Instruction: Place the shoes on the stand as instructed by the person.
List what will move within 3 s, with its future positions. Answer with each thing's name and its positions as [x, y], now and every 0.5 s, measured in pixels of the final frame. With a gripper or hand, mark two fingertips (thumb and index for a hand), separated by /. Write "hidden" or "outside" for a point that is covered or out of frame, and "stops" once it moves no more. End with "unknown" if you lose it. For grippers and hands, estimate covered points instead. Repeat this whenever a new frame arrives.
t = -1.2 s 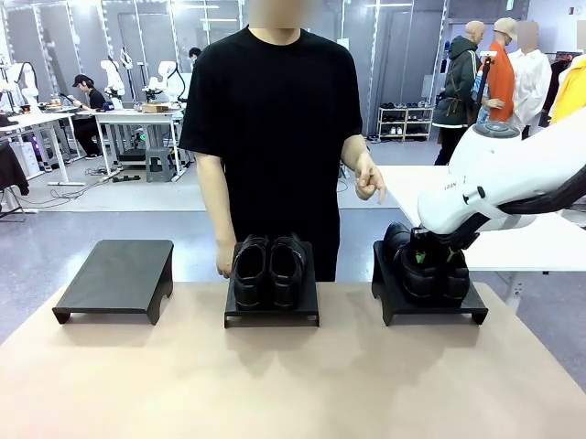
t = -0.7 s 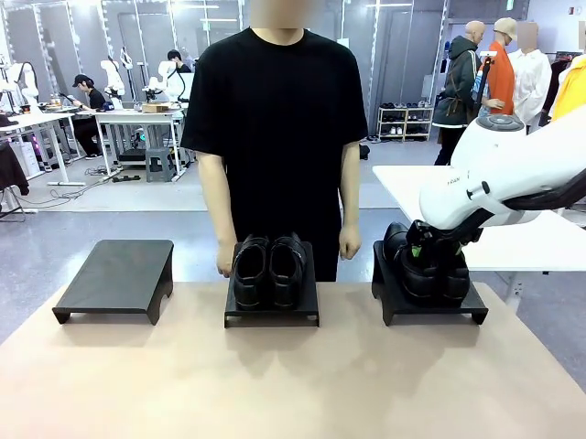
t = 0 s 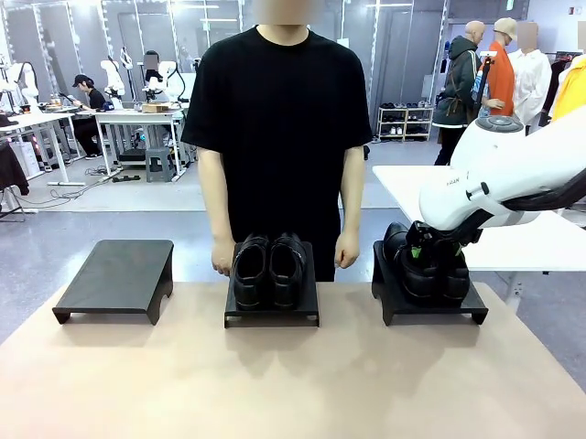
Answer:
human hand on the left: [230, 269]/[227, 276] [230, 266]/[226, 273] [235, 262]/[229, 268] [240, 258]/[233, 264] [222, 265]/[216, 271] [205, 269]/[199, 272] [210, 270]/[204, 273]
human hand on the right: [337, 263]/[343, 268] [344, 265]/[351, 269] [348, 268]/[354, 272] [351, 270]/[357, 275] [329, 268]/[334, 273] [307, 268]/[313, 274] [311, 273]/[316, 278]
robot's right gripper: [453, 253]/[416, 254] [449, 245]/[411, 243] [497, 240]/[463, 218] outside outside stops

